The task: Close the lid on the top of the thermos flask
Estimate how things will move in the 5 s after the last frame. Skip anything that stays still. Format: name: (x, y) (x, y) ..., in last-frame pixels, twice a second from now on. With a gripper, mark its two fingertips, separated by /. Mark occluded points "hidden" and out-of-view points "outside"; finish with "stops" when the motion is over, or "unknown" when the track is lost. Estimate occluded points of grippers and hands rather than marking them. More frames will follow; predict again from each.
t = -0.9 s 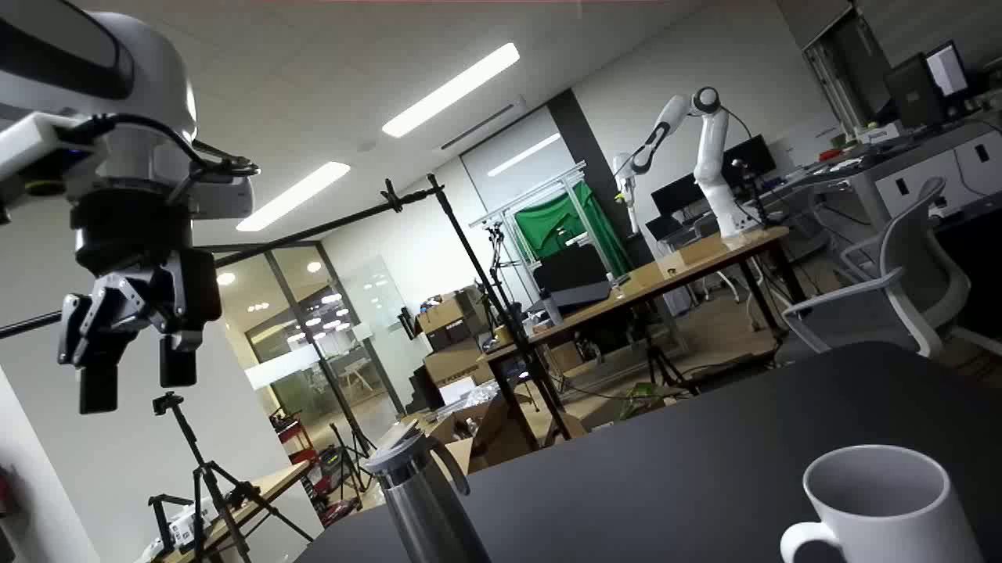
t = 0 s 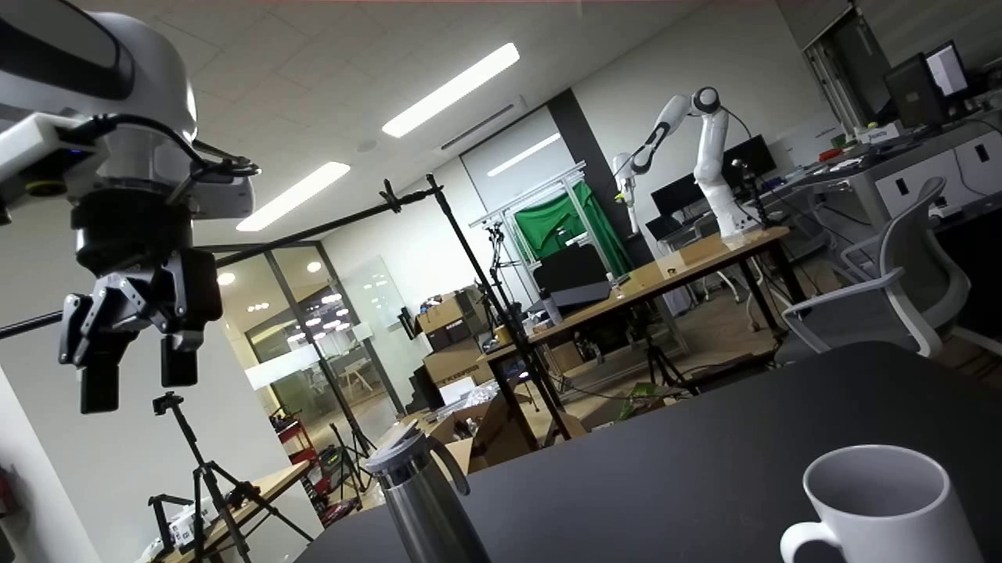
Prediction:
black two-finger gripper: (99, 410)/(178, 385) (141, 401)/(214, 377) (293, 364)/(323, 351) (376, 351)/(383, 346) (407, 357)/(401, 352) (406, 367)/(399, 361) (403, 378)/(397, 372) (407, 403)/(400, 395) stops

